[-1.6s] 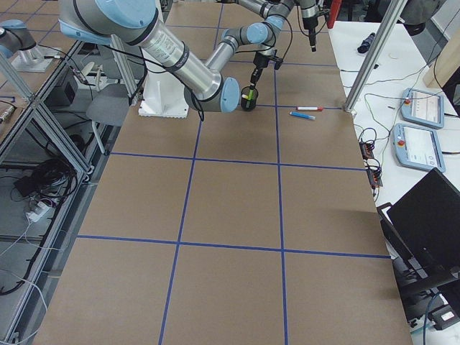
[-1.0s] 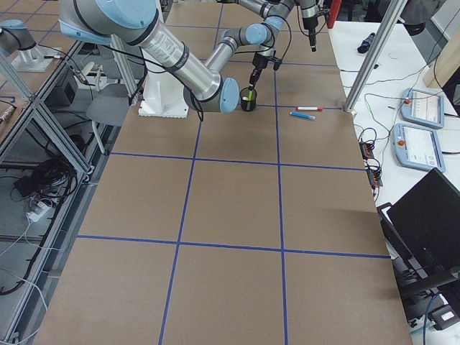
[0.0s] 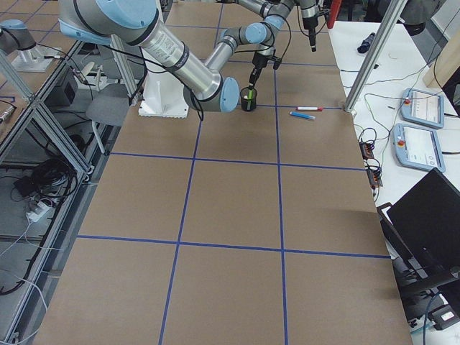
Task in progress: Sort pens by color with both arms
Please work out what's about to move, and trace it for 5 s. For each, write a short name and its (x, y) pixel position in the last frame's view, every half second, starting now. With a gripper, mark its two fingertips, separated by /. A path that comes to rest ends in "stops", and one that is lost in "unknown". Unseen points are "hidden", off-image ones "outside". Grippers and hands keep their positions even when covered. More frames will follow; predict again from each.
green highlighter pen: (249, 99) (250, 99) (250, 99) (251, 98) (255, 88) (269, 71) (285, 64) (302, 73) (315, 88) (312, 96) (304, 102)
robot's right gripper: (252, 87)/(250, 90) (252, 86)/(249, 89) (252, 88)/(250, 90) (252, 89)/(251, 90) (256, 80)/(255, 81) (263, 58)/(263, 60) (282, 53)/(282, 56) (299, 67)/(299, 69) (310, 85)/(311, 87) (306, 90)/(307, 92) (302, 89)/(303, 92)

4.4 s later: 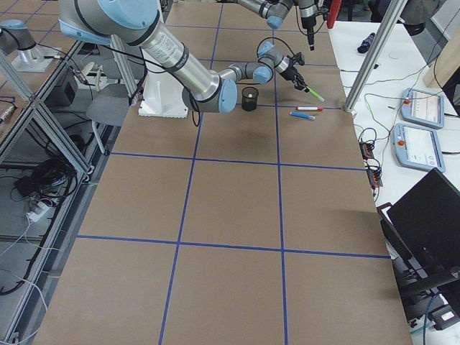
green highlighter pen: (314, 94) (305, 101) (304, 103) (304, 105) (304, 106) hidden hidden hidden hidden hidden hidden
robot's left gripper: (311, 44)/(311, 51) (311, 44)/(311, 51) (311, 44)/(311, 51) (310, 44)/(310, 51) (302, 38)/(304, 46) (283, 49)/(284, 61) (262, 68)/(262, 81) (247, 82)/(246, 96) (247, 88)/(246, 101) (249, 91)/(248, 102) (250, 93)/(249, 101)
robot's right gripper: (308, 90)/(308, 91) (303, 90)/(303, 92) (303, 83)/(305, 90) (314, 75)/(318, 87) (317, 84)/(319, 100) (315, 107)/(315, 124) (313, 121)/(313, 138) (312, 125)/(312, 142) stops

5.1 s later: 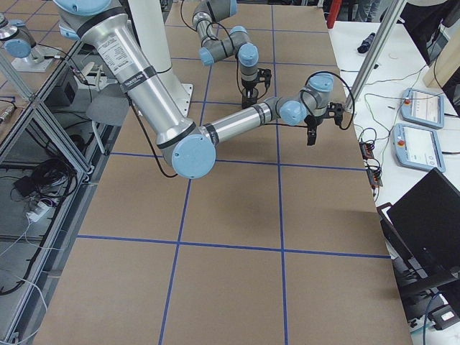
yellow highlighter pen: hidden hidden hidden hidden (252, 78) (266, 67) (290, 60) (308, 60) hidden hidden hidden
robot's left gripper: (250, 93)/(249, 101) (250, 94)/(250, 99) (253, 93)/(253, 96) (256, 80)/(256, 82) (254, 66)/(254, 68) (262, 51)/(263, 53) (287, 49)/(287, 51) (312, 53)/(313, 55) (322, 61)/(323, 62) (316, 72)/(318, 73) (311, 83)/(312, 84)
robot's right gripper: (309, 128)/(309, 144) (309, 127)/(310, 144) (309, 125)/(310, 142) (310, 122)/(310, 139) (310, 119)/(310, 136) (310, 117)/(310, 134) (309, 117)/(310, 134) (310, 113)/(311, 130) (304, 112)/(302, 128) (307, 118)/(309, 135) (308, 122)/(313, 138)

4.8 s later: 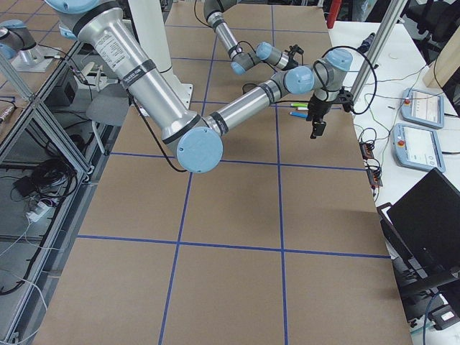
robot's left gripper: (312, 80)/(313, 81) (311, 85)/(312, 86) (310, 85)/(312, 86) (307, 77)/(309, 84) (312, 65)/(312, 75) (302, 55)/(300, 66) (281, 47)/(278, 57) (274, 39)/(271, 48) (279, 17)/(276, 26) outside/(277, 4) outside
robot's right gripper: (308, 122)/(312, 138) (309, 122)/(314, 138) (310, 120)/(315, 136) (311, 122)/(316, 138) (314, 130)/(318, 147) (314, 131)/(318, 149) (313, 135)/(318, 152) (312, 140)/(316, 158) (308, 153)/(310, 172) (298, 182)/(300, 204) (276, 209)/(278, 234)

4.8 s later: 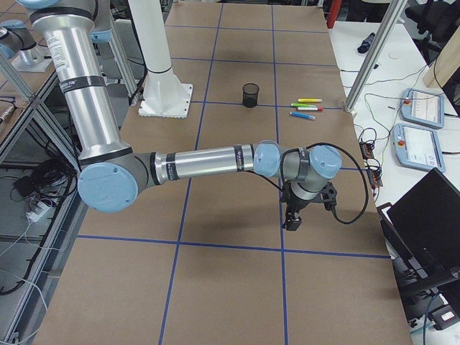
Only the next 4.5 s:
robot's right gripper: (283, 201)/(286, 225) (264, 218)/(264, 244) (245, 219)/(242, 244) (247, 217)/(244, 242) (252, 218)/(249, 243) (253, 218)/(252, 243) (258, 213)/(257, 238) stops

